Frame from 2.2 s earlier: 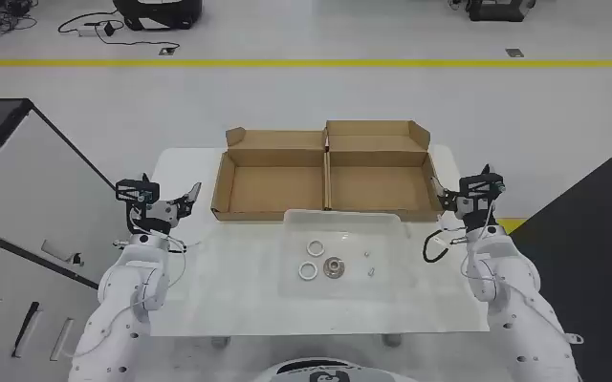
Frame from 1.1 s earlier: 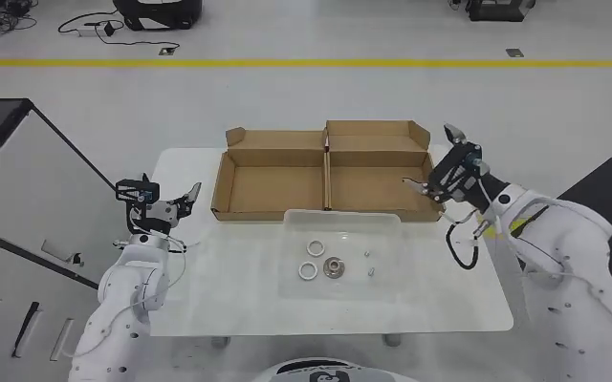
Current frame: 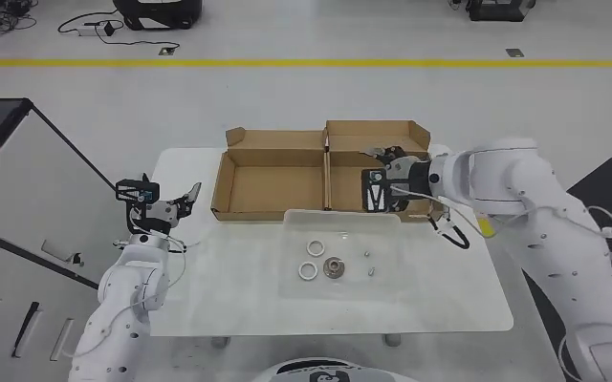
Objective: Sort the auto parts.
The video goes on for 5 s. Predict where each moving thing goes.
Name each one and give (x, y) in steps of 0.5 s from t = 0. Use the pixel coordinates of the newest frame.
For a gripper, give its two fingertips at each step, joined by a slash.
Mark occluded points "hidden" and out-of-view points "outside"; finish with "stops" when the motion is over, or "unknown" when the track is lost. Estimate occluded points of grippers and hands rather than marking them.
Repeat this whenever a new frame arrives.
robot's right gripper: (368, 212)/(367, 145) (373, 229)/(356, 164) (380, 248)/(356, 187) (376, 266)/(357, 207) (381, 277)/(364, 219) (379, 274)/(368, 236) (380, 273)/(372, 245) (377, 276)/(370, 250) (379, 278)/(372, 253) stops

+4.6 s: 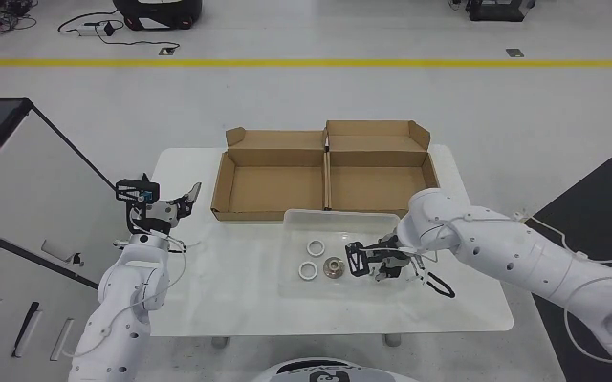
small silver bolt: (371, 271) (371, 271) (371, 271) hidden hidden hidden hidden (365, 221) (351, 204) (339, 193) (351, 190)
robot's right gripper: (379, 278)/(373, 255) (377, 279)/(371, 256) (375, 277)/(370, 258) (374, 273)/(372, 263) (371, 267)/(371, 266) (362, 255)/(362, 254) (373, 242)/(373, 241) (369, 217)/(369, 216) (350, 196)/(350, 196) (338, 186)/(338, 186) (351, 183)/(350, 182)

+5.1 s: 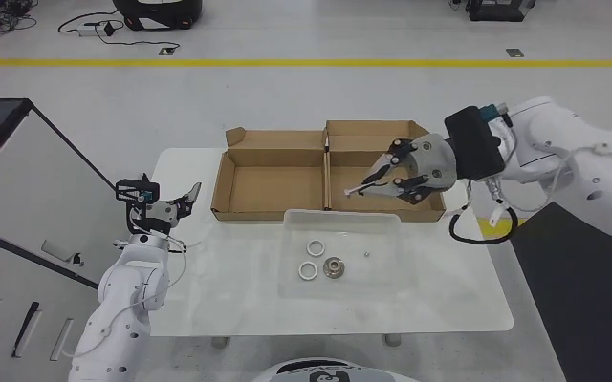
small silver bolt: (354, 190) (380, 192) (388, 190) (397, 188) (407, 191) (422, 210) (427, 222) (407, 213) (433, 239) (400, 228) (374, 220)
robot's right gripper: (355, 182)/(354, 181) (377, 183)/(377, 182) (399, 177)/(398, 176) (399, 177)/(398, 176) (399, 177)/(398, 176) (420, 204)/(419, 202) (419, 208)/(418, 206) (400, 200)/(399, 199) (422, 223)/(421, 221) (349, 204)/(349, 203) (368, 210)/(367, 208)

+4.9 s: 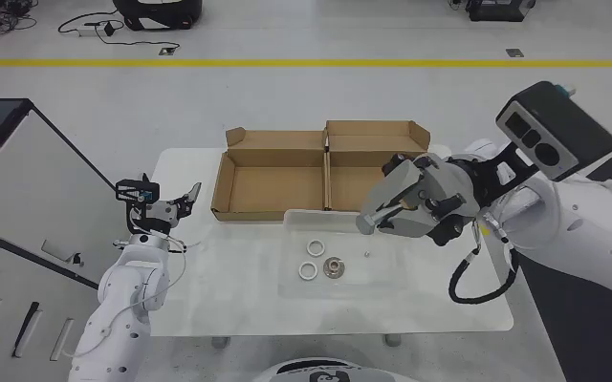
small silver bolt: (374, 220) (375, 221) (375, 221) (375, 221) (398, 213) (417, 193) (412, 135) (385, 123) (365, 116) (356, 117) (356, 114)
robot's right gripper: (367, 208)/(366, 207) (368, 210)/(367, 208) (368, 210)/(367, 208) (368, 210)/(367, 208) (387, 207)/(386, 206) (408, 181)/(407, 180) (420, 125)/(420, 124) (403, 111)/(403, 110) (363, 114)/(363, 113) stops

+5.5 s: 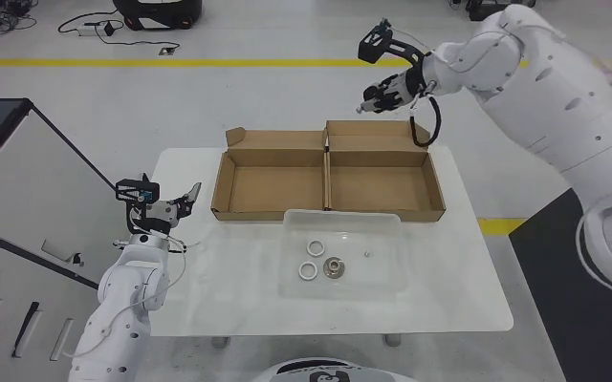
small silver bolt: (361, 109) (369, 117) (382, 140) (387, 159) (392, 177) (392, 186) stops
robot's right gripper: (366, 105)/(366, 105) (373, 114)/(374, 114) (386, 137)/(386, 137) (395, 155)/(396, 155) (398, 175)/(398, 175) (397, 185)/(398, 185) (397, 190)/(398, 189) (385, 188)/(413, 175) (369, 162)/(403, 135) (362, 155)/(388, 121) (359, 163)/(375, 122)

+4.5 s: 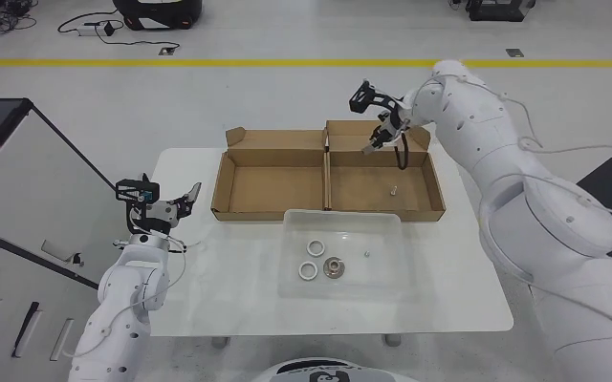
robot's right gripper: (362, 155)/(388, 121) (359, 163)/(375, 122) (362, 190)/(378, 142) (370, 222)/(382, 168) (367, 229)/(377, 174) (371, 257)/(381, 202) (368, 268)/(377, 215) (365, 274)/(373, 232) (367, 267)/(372, 243) (367, 262)/(372, 243) (370, 261)/(374, 246)

